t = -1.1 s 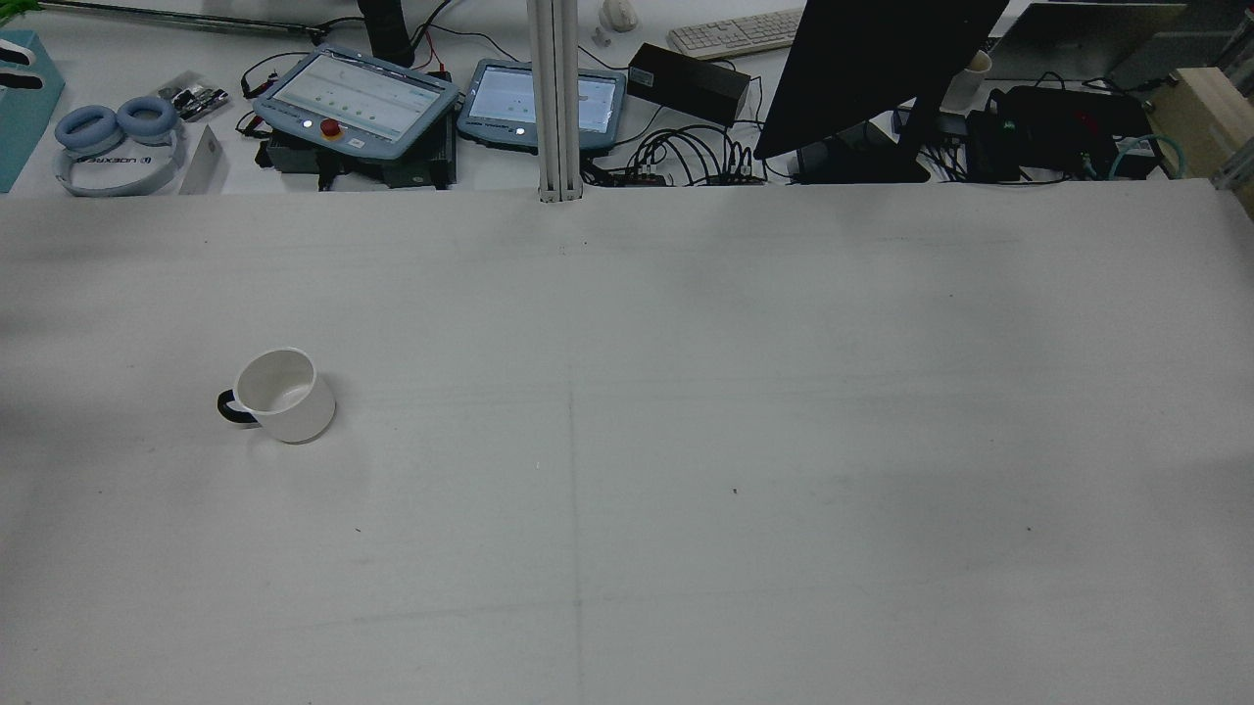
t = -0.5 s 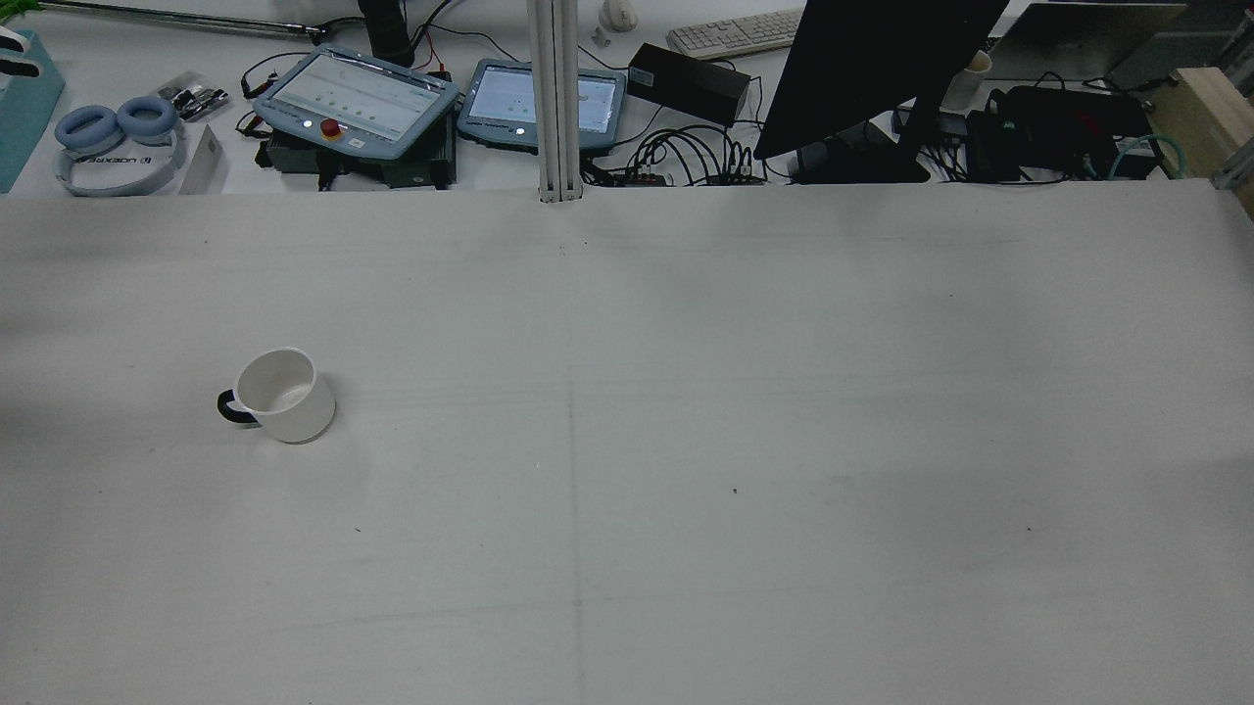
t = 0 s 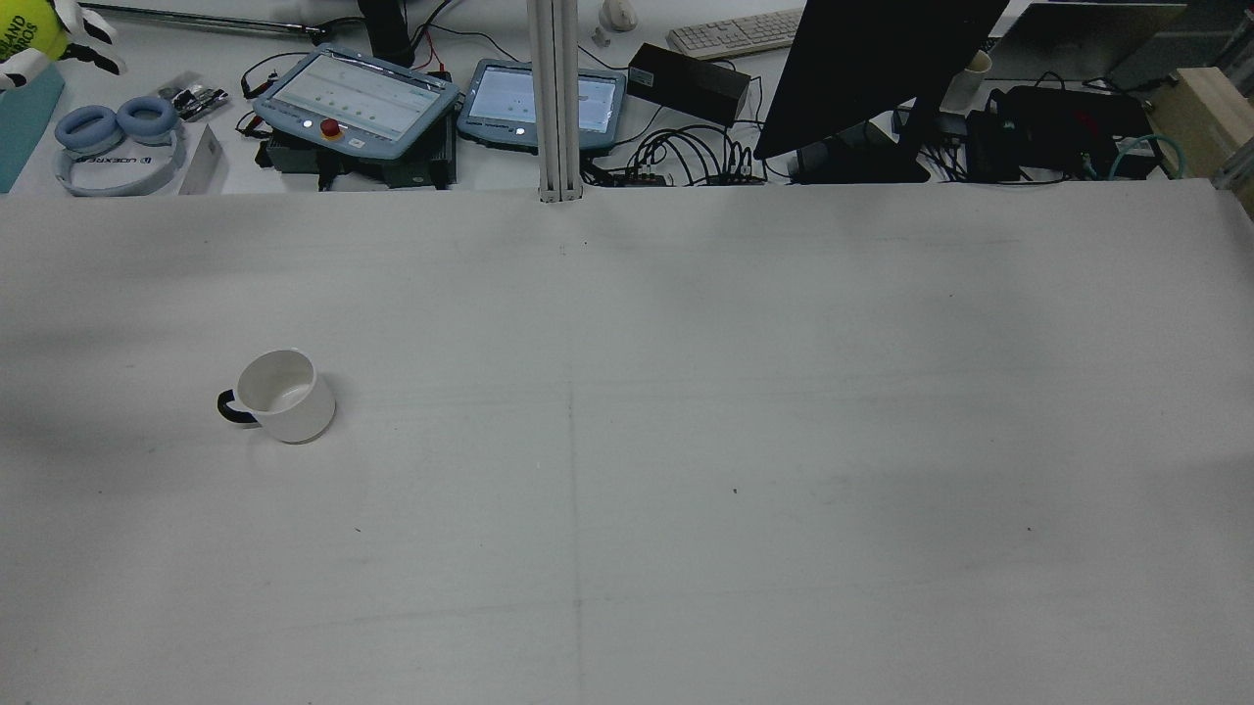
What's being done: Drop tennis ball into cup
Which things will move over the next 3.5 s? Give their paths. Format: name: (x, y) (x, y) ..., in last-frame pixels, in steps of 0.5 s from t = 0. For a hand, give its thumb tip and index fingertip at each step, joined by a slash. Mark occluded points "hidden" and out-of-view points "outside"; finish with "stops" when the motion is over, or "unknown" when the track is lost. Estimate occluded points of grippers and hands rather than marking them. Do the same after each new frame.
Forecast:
yellow tennis ball: (25, 27) (161, 156) (180, 229) (213, 286) (247, 341) (275, 386) (280, 388) (286, 390)
robot hand: (51, 53)/(114, 39) (180, 183)/(242, 168) (198, 259)/(261, 239) (219, 288)/(286, 255) (241, 315)/(312, 268) (259, 337)/(333, 278) outside outside

